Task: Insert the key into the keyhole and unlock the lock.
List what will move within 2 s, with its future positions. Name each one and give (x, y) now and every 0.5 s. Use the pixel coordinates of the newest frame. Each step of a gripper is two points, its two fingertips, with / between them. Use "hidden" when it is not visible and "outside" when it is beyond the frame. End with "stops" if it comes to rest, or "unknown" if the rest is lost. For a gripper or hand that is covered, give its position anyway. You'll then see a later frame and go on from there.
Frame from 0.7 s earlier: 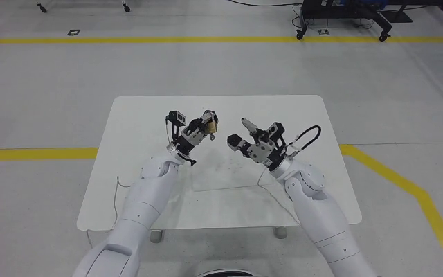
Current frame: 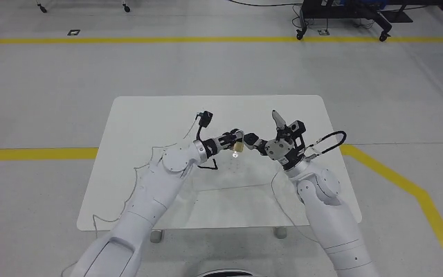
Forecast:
brass padlock with key: (238, 144) (247, 161) (243, 159) stops
robot's left gripper: (244, 135)/(244, 134) (245, 154)/(247, 154) (239, 153)/(247, 150) (214, 137)/(231, 128) (201, 125)/(225, 118)
robot's right gripper: (276, 110)/(244, 137) (290, 110)/(257, 136) (290, 112)/(257, 137) (291, 112)/(258, 137) (303, 105)/(266, 128)

